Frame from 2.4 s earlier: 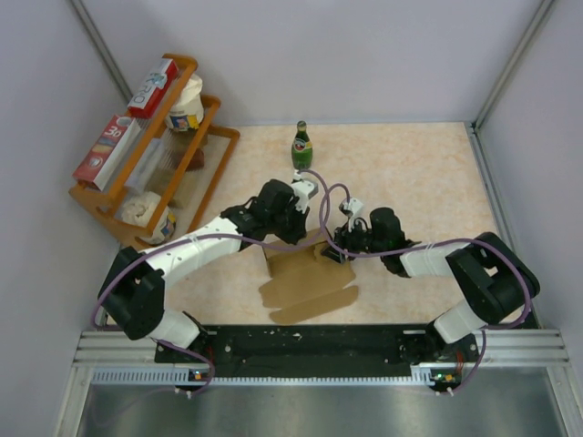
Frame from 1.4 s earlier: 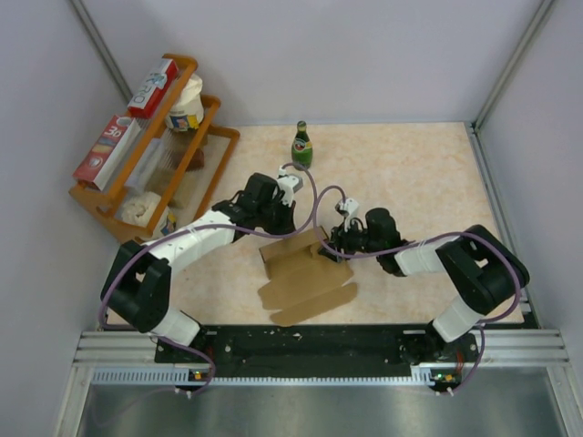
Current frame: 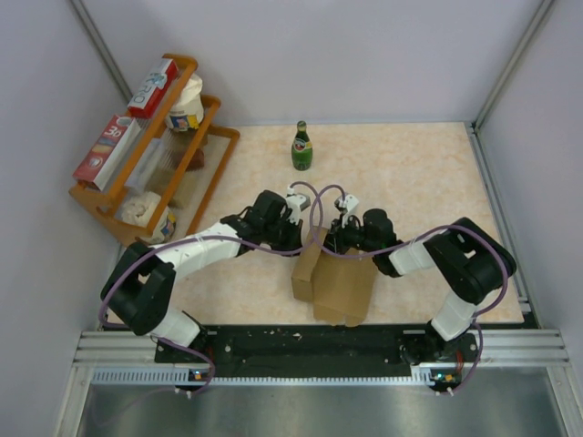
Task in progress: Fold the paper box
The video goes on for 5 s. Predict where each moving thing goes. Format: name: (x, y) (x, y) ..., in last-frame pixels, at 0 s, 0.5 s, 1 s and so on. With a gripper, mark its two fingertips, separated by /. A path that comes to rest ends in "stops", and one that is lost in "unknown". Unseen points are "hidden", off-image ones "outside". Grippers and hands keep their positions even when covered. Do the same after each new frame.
robot's left gripper: (303, 253)/(303, 253) (304, 255)/(304, 255) (302, 252)/(302, 252) (300, 247)/(300, 247) (294, 239)/(294, 239) (318, 238)/(318, 238) (319, 249)/(319, 249) (321, 253)/(321, 253) (322, 227)/(327, 231) (317, 235)/(333, 249) (307, 240)/(326, 257)
robot's right gripper: (317, 239)/(319, 237) (315, 242)/(321, 236) (317, 242)/(326, 234) (330, 241)/(342, 232) (343, 240)/(357, 234) (348, 234)/(357, 231) (353, 235)/(360, 233) (358, 234)/(365, 232) (368, 230)/(380, 229) (388, 228)/(405, 229) (389, 229)/(406, 231)

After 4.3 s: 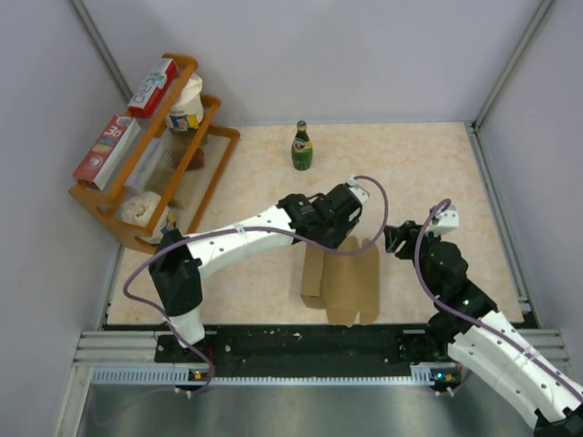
robot's left gripper: (320, 232)/(333, 243) (308, 238)/(326, 255) (308, 244)/(327, 260) (302, 252)/(316, 264) (300, 262)/(312, 271) (307, 261)/(319, 266) (310, 260)/(321, 263) (312, 258)/(322, 260) (313, 257)/(323, 258) stops
robot's right gripper: (386, 226)/(402, 227) (389, 229)/(405, 230) (390, 230)/(407, 231) (394, 224)/(411, 226) (395, 222)/(413, 224) (396, 217)/(414, 218) (394, 227)/(416, 232) (382, 245)/(404, 255) (382, 271)/(404, 283) (370, 284)/(380, 295) (369, 283)/(370, 284)

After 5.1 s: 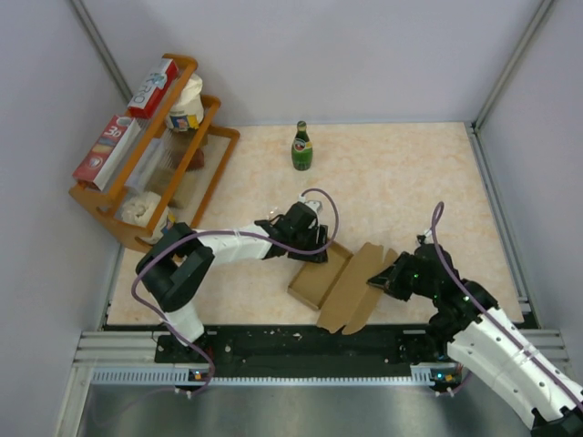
brown cardboard box: (343, 285) (345, 278) (347, 271) (351, 267) stops
small clear plastic bag: (274, 218) hidden (274, 218) hidden hidden (274, 218) (274, 218) hidden (276, 218) hidden (329, 297)
robot's left gripper: (308, 256)/(326, 259) (291, 224)/(316, 228) (267, 215)/(292, 216) (263, 223)/(288, 223) (259, 222)/(285, 220) (262, 220)/(283, 219) (264, 221)/(284, 220) (270, 220)/(282, 220) (272, 221)/(282, 221) (281, 220)/(290, 221) (322, 258)/(331, 263)
robot's right gripper: (369, 281)/(370, 282) (370, 270)/(370, 270) (367, 255)/(367, 255) (367, 249)/(367, 249) stops

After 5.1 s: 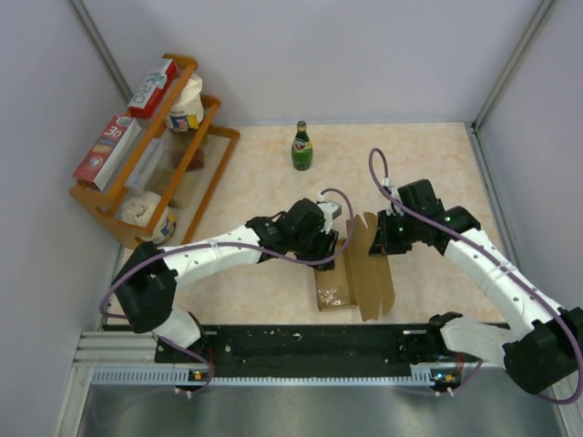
brown cardboard box: (353, 269) (353, 269) (353, 267) (351, 259) (350, 251) (350, 250) (351, 255) (352, 261) stops
small clear plastic bag: (329, 297) (329, 299) (330, 298) (333, 291) (338, 286) (344, 286) (350, 291) (353, 298) stops
robot's left gripper: (321, 260)/(333, 266) (313, 238)/(329, 247) (286, 226)/(295, 230) (275, 214)/(288, 220) (266, 203)/(282, 210) (287, 202)/(299, 213) (297, 205)/(307, 231) (306, 209)/(312, 234) (316, 221)/(318, 236) (318, 230)/(319, 238) (319, 231)/(320, 235)
robot's right gripper: (371, 252)/(371, 252) (371, 254)/(371, 254) (373, 249)/(373, 249) (366, 239)/(366, 239) (359, 234)/(359, 234) (353, 229)/(353, 229) (351, 234)/(351, 234) (348, 241)/(348, 241) stops

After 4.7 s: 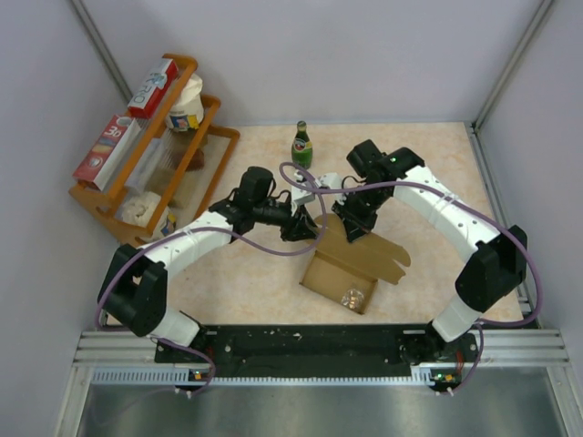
brown cardboard box: (352, 261) (352, 262) (354, 263) (355, 259) (348, 251) (335, 249) (334, 248) (332, 247) stops
small clear plastic bag: (353, 298) (353, 298) (356, 298) (360, 291) (357, 286) (343, 288) (343, 288) (340, 288) (336, 288) (338, 287) (339, 283)
robot's left gripper: (319, 230)/(319, 237) (320, 234)/(320, 236) (321, 237)/(321, 237) (322, 233)/(322, 233) (315, 227)/(315, 227) (305, 223)/(305, 223) (305, 223)/(305, 223) (302, 221)/(302, 221) stops
robot's right gripper: (348, 241)/(348, 241) (349, 241)/(349, 241) (349, 242)/(350, 241) (345, 224)/(355, 211) (367, 203)/(390, 196) (375, 228)/(395, 223) (369, 234)/(385, 230) (371, 248)/(383, 247) (371, 249)/(376, 248) (369, 252)/(373, 252) (367, 249)/(370, 249)

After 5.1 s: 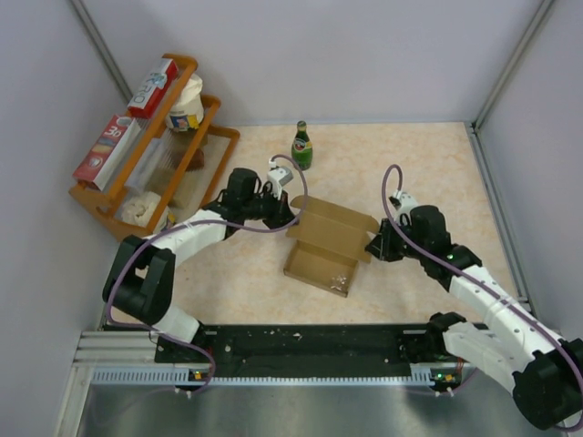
brown cardboard box: (329, 244) (327, 239) (327, 239) (327, 239) (327, 236) (330, 228) (335, 226) (337, 234) (340, 240) (341, 245) (340, 249)
small clear plastic bag: (339, 282) (341, 275) (342, 273) (343, 273) (342, 270) (345, 259) (352, 254) (352, 261) hidden hidden hidden
robot's left gripper: (298, 221)/(298, 221) (294, 221)/(294, 221) (294, 220)/(294, 220) (294, 221)/(294, 221) (294, 221)/(294, 221) (298, 211)/(298, 211) (300, 213)/(300, 213) (306, 223)/(306, 223) (307, 227)/(309, 227) (308, 234)/(310, 235) (307, 239)/(310, 240)
robot's right gripper: (366, 248)/(368, 247) (367, 241)/(367, 241) (364, 240)/(368, 239) (362, 230)/(365, 229) (363, 231)/(363, 231) (367, 219)/(367, 219) (365, 214)/(365, 214) (368, 225)/(368, 225) (368, 226)/(368, 226) (369, 234)/(369, 234) (369, 241)/(369, 241)

